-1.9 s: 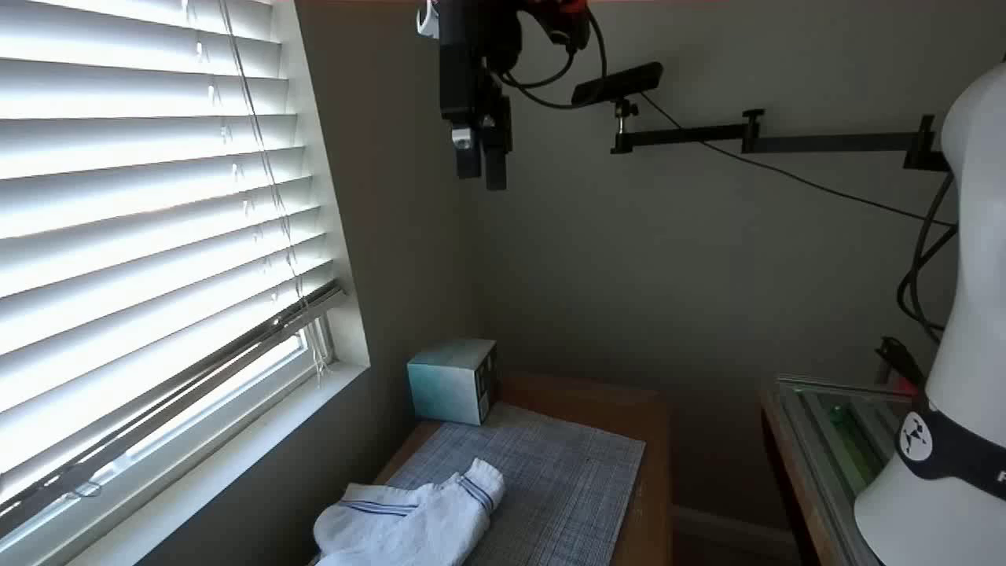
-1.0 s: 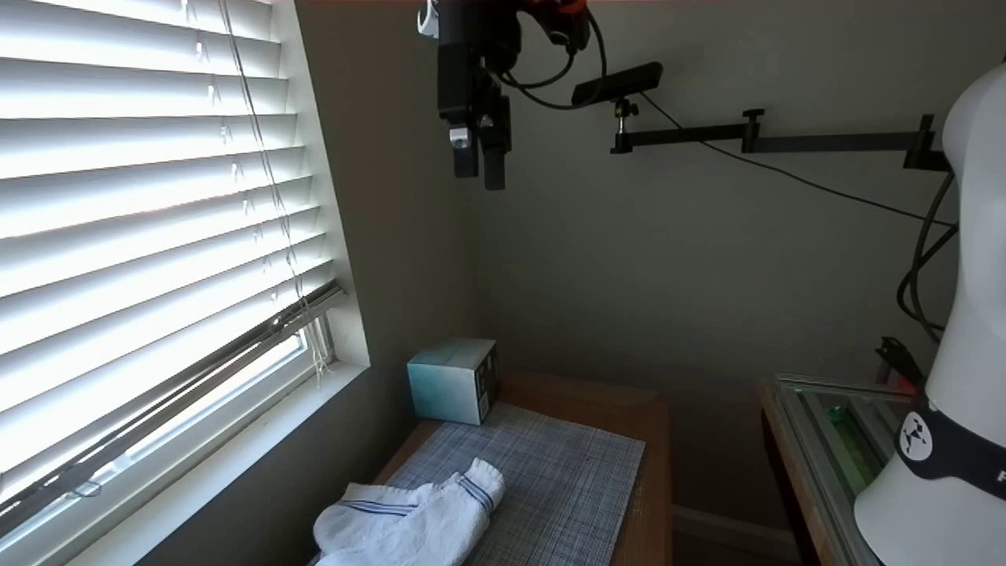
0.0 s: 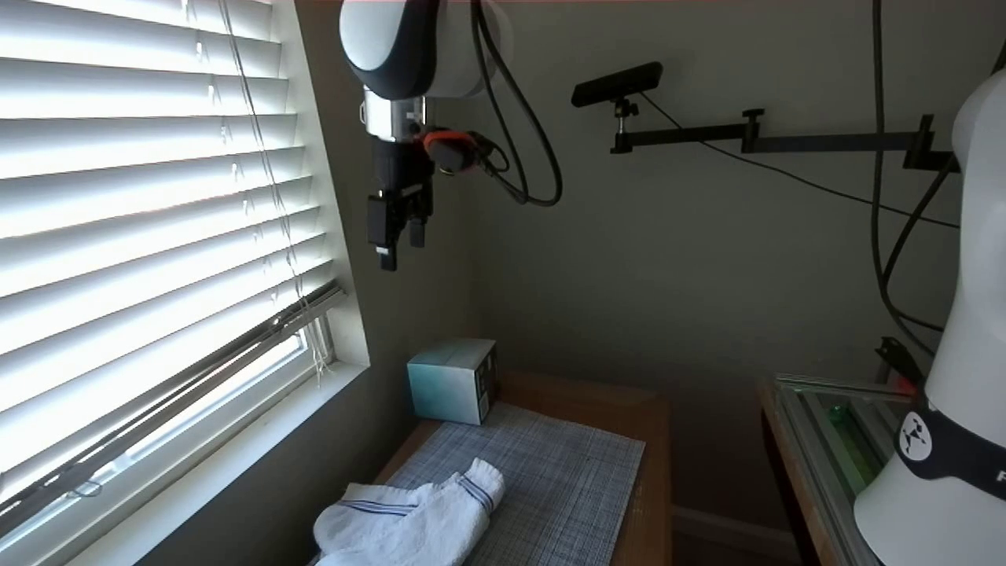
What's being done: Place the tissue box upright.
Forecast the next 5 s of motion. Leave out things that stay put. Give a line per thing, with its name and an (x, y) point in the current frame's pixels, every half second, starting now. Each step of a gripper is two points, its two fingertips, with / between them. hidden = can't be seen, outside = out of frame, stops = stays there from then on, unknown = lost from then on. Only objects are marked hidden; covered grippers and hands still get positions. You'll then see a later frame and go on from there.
teal tissue box: (453, 380) (453, 380) (453, 380) (453, 380) (453, 380) (453, 380) (453, 380) (456, 380) (471, 381) (488, 384) (505, 387)
gripper: (417, 246)/(391, 268) (462, 281)/(439, 300) (467, 302)/(444, 323) (455, 335)/(429, 355) (427, 332)/(397, 350) (422, 341)/(396, 362) (416, 339)/(393, 360) (421, 347)/(398, 369) (457, 346)/(438, 369) (506, 337)/(490, 358) (529, 323)/(508, 339)

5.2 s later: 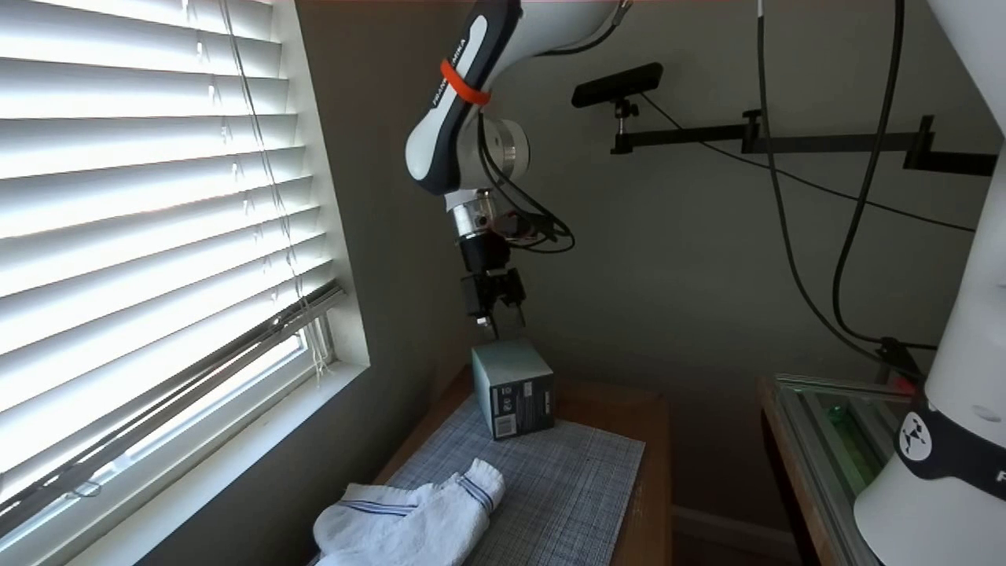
teal tissue box: (512, 388) (512, 388) (512, 388) (512, 388) (512, 388) (518, 391) (532, 400) (539, 407) stops
gripper: (521, 327)/(496, 339) (516, 335)/(497, 345) (514, 339)/(501, 345) (519, 329)/(513, 325) (504, 342)/(498, 342) (503, 361)/(497, 360) (528, 350)/(523, 343) (533, 324)/(533, 324) (532, 350)/(527, 344) (546, 372)/(535, 355) (555, 377)/(542, 352)

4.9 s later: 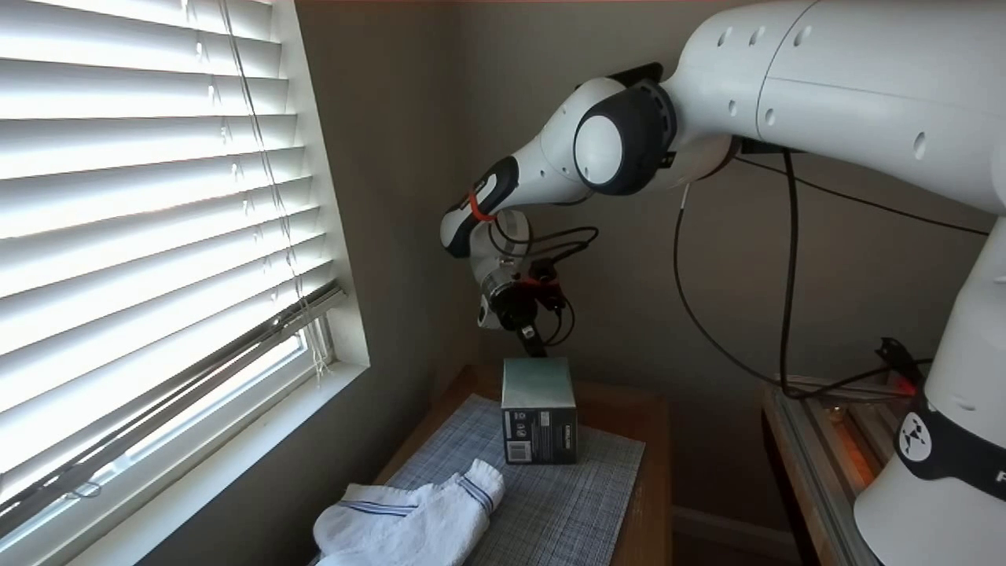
teal tissue box: (539, 410) (539, 412) (541, 415) (554, 405) (526, 362) (485, 336) (475, 325) (499, 326) (528, 344) (528, 379) (528, 404)
gripper: (554, 375)/(542, 351) (547, 388)/(534, 369) (548, 386)/(535, 371) (557, 368)/(551, 362) (519, 345)/(519, 345) (481, 323)/(481, 323) (471, 320)/(471, 320) (490, 320)/(490, 320) (533, 339)/(533, 339) (532, 375)/(531, 375) (529, 376)/(523, 382)

